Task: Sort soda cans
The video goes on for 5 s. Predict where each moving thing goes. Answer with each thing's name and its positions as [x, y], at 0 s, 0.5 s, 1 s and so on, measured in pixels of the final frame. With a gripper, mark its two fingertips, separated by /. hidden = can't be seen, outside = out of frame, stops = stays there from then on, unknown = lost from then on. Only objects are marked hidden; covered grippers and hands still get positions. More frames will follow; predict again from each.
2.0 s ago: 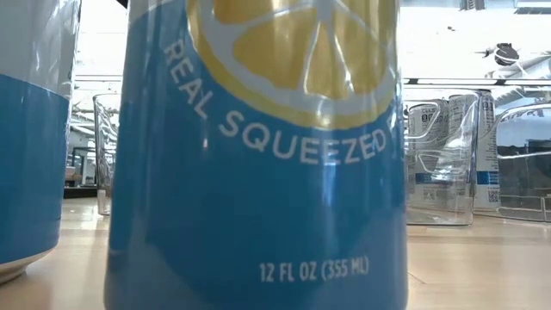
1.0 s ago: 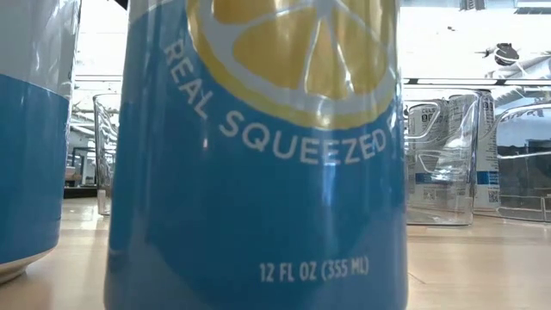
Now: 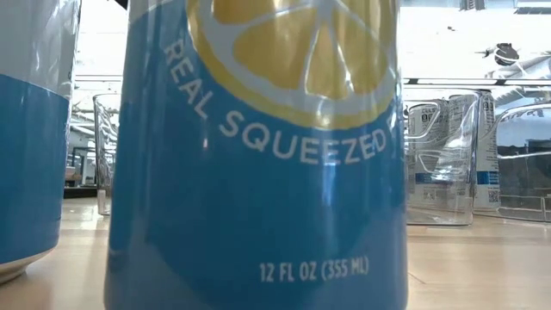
white slim Celsius can: hidden hidden hidden hidden [527, 115] [523, 136] [523, 149] [518, 152] [512, 152] stops
robot's left gripper: [196, 41]/[201, 36] [196, 41]/[201, 36] [197, 41]/[202, 36] [199, 38]/[204, 33] [199, 38]/[204, 33] [197, 40]/[202, 35] [197, 40]/[202, 35] [197, 40]/[202, 35] [198, 39]/[203, 33] [196, 41]/[205, 31] [193, 42]/[210, 26]
robot's right gripper: outside outside outside [539, 64]/outside [509, 89]/[542, 91] [494, 117]/[525, 115] [492, 119]/[527, 117] [478, 96]/[513, 96] [440, 50]/[471, 60] [436, 48]/[466, 58] [433, 50]/[461, 58]

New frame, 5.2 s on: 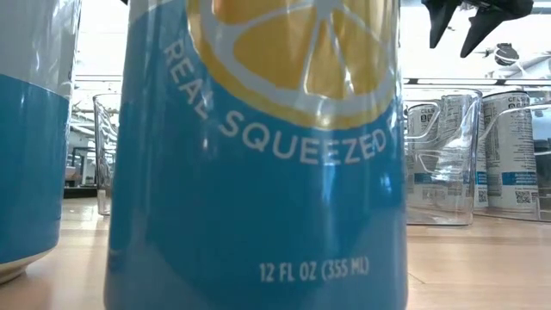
robot's left gripper: [194, 42]/[210, 26] [234, 44]/[250, 27] [315, 35]/[330, 21] [286, 73]/[302, 60] [270, 110]/[290, 98] [267, 128]/[289, 119] [265, 117]/[285, 110] [263, 138]/[284, 133] [261, 139]/[275, 136] [269, 112]/[284, 106] [316, 33]/[327, 14]

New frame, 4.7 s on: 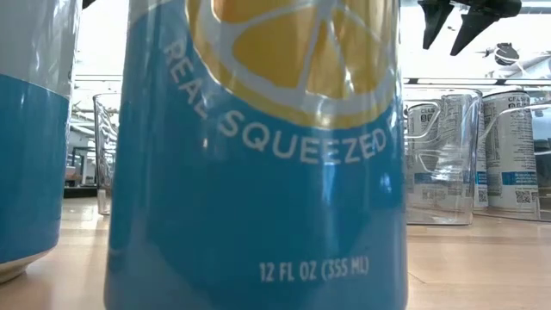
robot's left gripper: [291, 78]/[305, 66] [329, 20]/outside [337, 65]/[348, 50] [340, 111]/[351, 103] [337, 116]/[349, 109] [342, 115]/[356, 107] [339, 114]/[358, 103] [290, 67]/[305, 57] [243, 111]/[262, 104] [237, 118]/[258, 110] [236, 137]/[258, 128]
robot's right gripper: [426, 50]/[451, 56] [426, 51]/[451, 56] [426, 51]/[452, 57] [427, 51]/[452, 57] [427, 51]/[452, 57] [427, 51]/[452, 57] [427, 51]/[452, 57] [425, 50]/[450, 56] [415, 52]/[440, 58] [407, 60]/[433, 65] [407, 61]/[432, 65]

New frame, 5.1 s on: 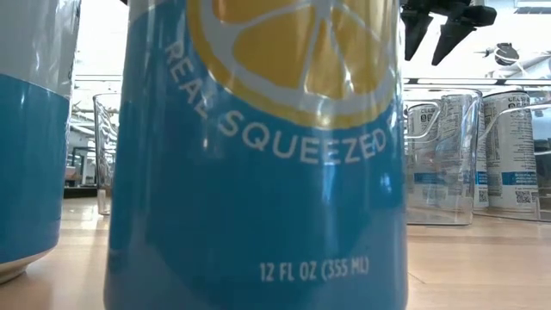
robot's left gripper: [238, 138]/[259, 129] [243, 150]/[263, 145] [244, 151]/[264, 146] [244, 151]/[265, 145] [241, 154]/[265, 147] [242, 152]/[262, 147] [240, 115]/[257, 105] [211, 61]/[230, 42] [181, 99]/[203, 85] [177, 131]/[200, 121] [179, 139]/[206, 131]

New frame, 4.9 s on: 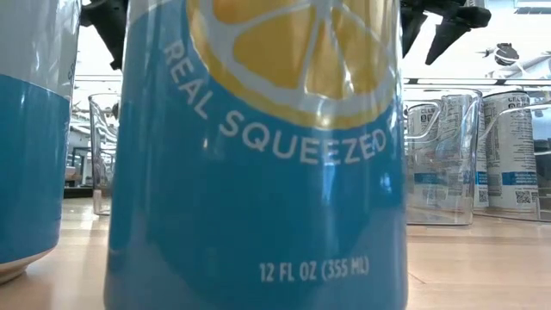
robot's left gripper: [178, 139]/[205, 131] [183, 133]/[210, 120] [166, 78]/[190, 63] [144, 51]/[156, 32] [150, 29]/outside [149, 53]/[134, 20] stops
robot's right gripper: [401, 59]/[426, 64] [401, 59]/[426, 65] [383, 53]/[409, 63] [368, 52]/[393, 65] [364, 61]/[389, 75] [389, 99]/[414, 104] [395, 122]/[419, 124] [393, 110]/[416, 115] [398, 94]/[420, 100] [397, 101]/[425, 108] [398, 144]/[429, 148]

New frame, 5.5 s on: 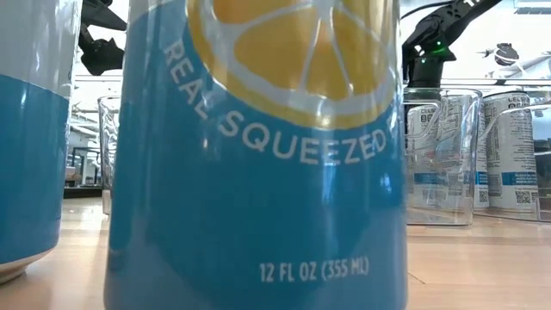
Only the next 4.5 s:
robot's right gripper: [396, 159]/[424, 163] [371, 144]/[394, 151] [311, 114]/[331, 120] [269, 143]/[289, 148] [263, 155]/[288, 159] [262, 151]/[288, 156] [276, 111]/[300, 119] [279, 53]/[303, 71] [267, 25]/[288, 51] [229, 15]/[252, 50]

